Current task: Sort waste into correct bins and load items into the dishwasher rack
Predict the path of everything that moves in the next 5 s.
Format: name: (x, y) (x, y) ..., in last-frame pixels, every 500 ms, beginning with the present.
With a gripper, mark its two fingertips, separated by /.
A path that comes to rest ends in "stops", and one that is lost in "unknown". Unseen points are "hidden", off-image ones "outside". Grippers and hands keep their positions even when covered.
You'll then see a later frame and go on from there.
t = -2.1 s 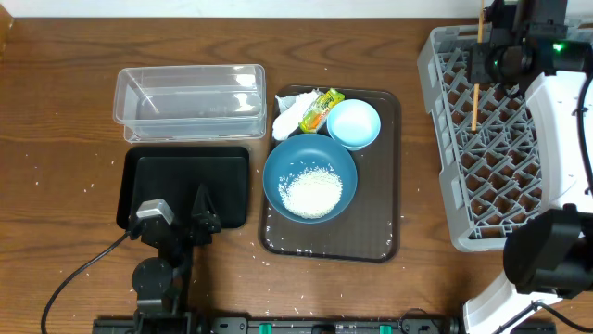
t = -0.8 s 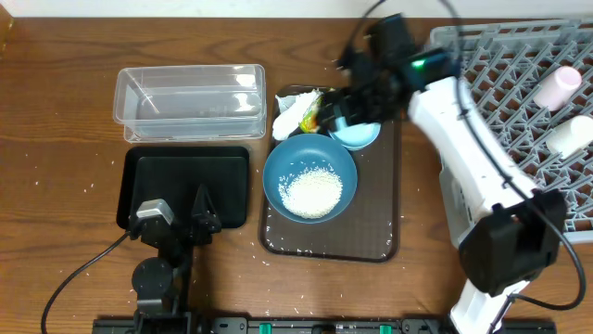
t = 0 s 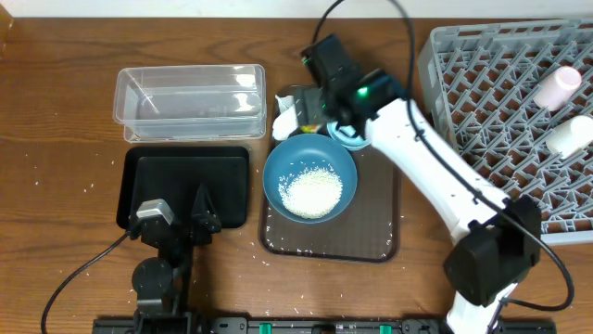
small light blue bowl: (353, 124) (353, 124) (353, 124) (355, 124) (401, 92) (468, 87) (500, 102) (493, 126) (502, 128) (497, 124) (501, 132)
right gripper: (300, 116)/(320, 119) (312, 119)/(332, 121) (317, 125)/(337, 124) (325, 128)/(335, 127) (374, 86)/(381, 86) (452, 75)/(456, 78) (495, 85)/(497, 90) (494, 105)/(495, 109) (505, 107)/(506, 111) (503, 103)/(503, 108) (520, 111)/(525, 122)

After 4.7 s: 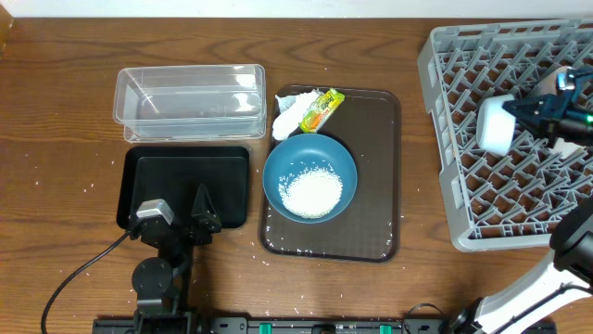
small light blue bowl: (496, 124) (505, 138) (511, 148) stops
right gripper: (502, 103)/(503, 108) (531, 116)/(540, 131) (551, 120)/(569, 143) (540, 116)/(555, 135) (524, 121)/(532, 136) (523, 127)/(532, 143) (523, 131)/(535, 148) (520, 134)/(533, 151) (504, 123)/(517, 140) (453, 99)/(462, 117) (363, 99)/(365, 128)

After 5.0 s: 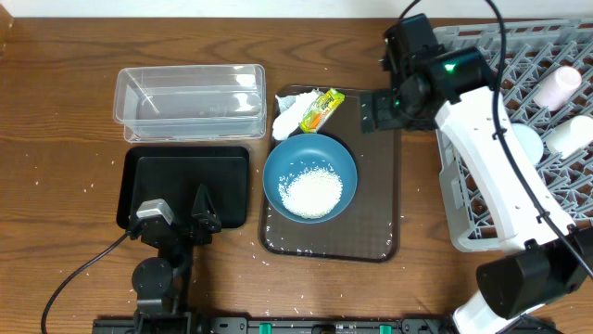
large dark blue bowl: (309, 178) (309, 178) (309, 178) (309, 178) (309, 178) (309, 178) (309, 178) (309, 178) (308, 183) (304, 189) (297, 177)
pile of white rice: (311, 192) (311, 192) (311, 192) (311, 192) (311, 192) (311, 192) (311, 192) (311, 192) (310, 198) (306, 206) (294, 194)
left gripper: (201, 186)/(204, 187) (201, 186)/(204, 187) (218, 188)/(230, 196) (241, 168)/(256, 180) (290, 150)/(306, 161) (338, 176)/(361, 187) (343, 186)/(366, 195) (345, 188)/(359, 193) (346, 191)/(353, 194) (343, 193)/(349, 196) (333, 178)/(339, 181)
right gripper: (363, 99)/(365, 128) (448, 85)/(447, 109) (456, 84)/(452, 109) stops

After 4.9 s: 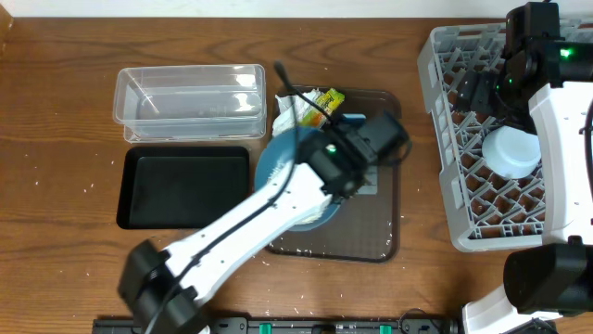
large dark blue bowl: (302, 179) (276, 167) (250, 155) (223, 143) (205, 153) (190, 153) (213, 160) (279, 180) (315, 190) (315, 204) (317, 208)
pile of white rice: (299, 196) (271, 186) (243, 175) (215, 165) (198, 187) (196, 193) stops
left gripper: (340, 183)/(347, 186) (303, 158)/(309, 161) (266, 133)/(271, 136) (229, 109)/(233, 111) (192, 125)/(196, 120) (167, 131)/(172, 125) (198, 145)/(203, 140) (283, 177)/(290, 175) (342, 202)/(349, 203) (349, 218)/(357, 220) (297, 210)/(306, 210)
right gripper: (461, 83)/(456, 109) (461, 83)/(456, 109) (461, 83)/(456, 109) (461, 83)/(456, 109) (461, 83)/(456, 109) (461, 83)/(456, 109) (461, 83)/(456, 109) (461, 83)/(456, 109) (461, 83)/(456, 109) (461, 83)/(456, 109) (427, 72)/(424, 95)

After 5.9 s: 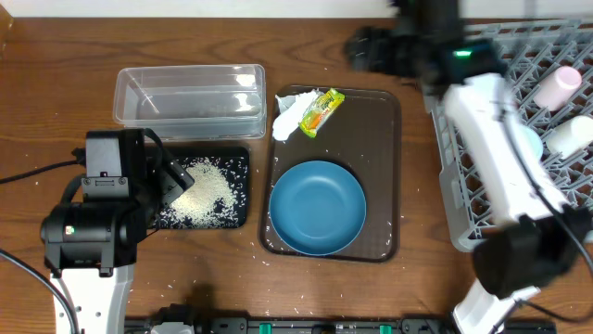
large dark blue bowl: (318, 208) (318, 208) (318, 208) (318, 208) (318, 208) (318, 208) (320, 207) (327, 207) (339, 208) (360, 138) (439, 44)
yellow-green snack wrapper: (322, 112) (320, 113) (320, 116) (324, 117) (327, 118) stops
right gripper: (350, 45)/(353, 65) (322, 88)/(337, 98) (304, 122)/(325, 124) (308, 125)/(327, 127) (305, 137)/(325, 138) (287, 194)/(308, 188) (272, 252)/(290, 237) (281, 248)/(293, 237) (292, 232)/(298, 228) (315, 154)/(322, 152) (417, 40)/(422, 44)

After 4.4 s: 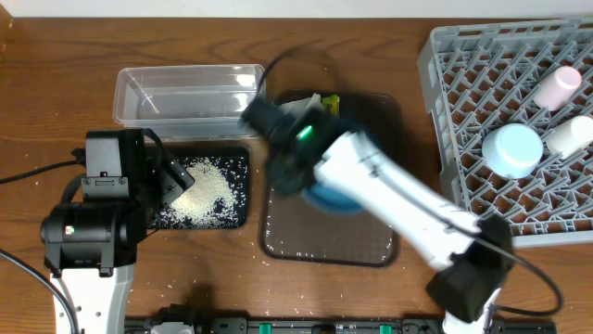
large dark blue bowl: (335, 163) (437, 54) (448, 18) (464, 30) (478, 35) (485, 74) stops
left gripper: (178, 186)/(191, 179) (178, 186)/(191, 179) (178, 186)/(191, 179) (178, 186)/(191, 179) (178, 186)/(191, 179) (178, 186)/(191, 179) (195, 169)/(212, 171) (212, 153)/(232, 162) (230, 136)/(253, 154) (276, 132)/(309, 141) (304, 121)/(340, 127)
right gripper: (287, 184)/(295, 180) (408, 52)/(413, 55) (450, 7)/(453, 12) (473, 13)/(474, 19) (495, 26)/(497, 32) (528, 50)/(537, 74) (544, 69)/(553, 88) (560, 88)/(570, 101) (576, 108)/(586, 115) stops

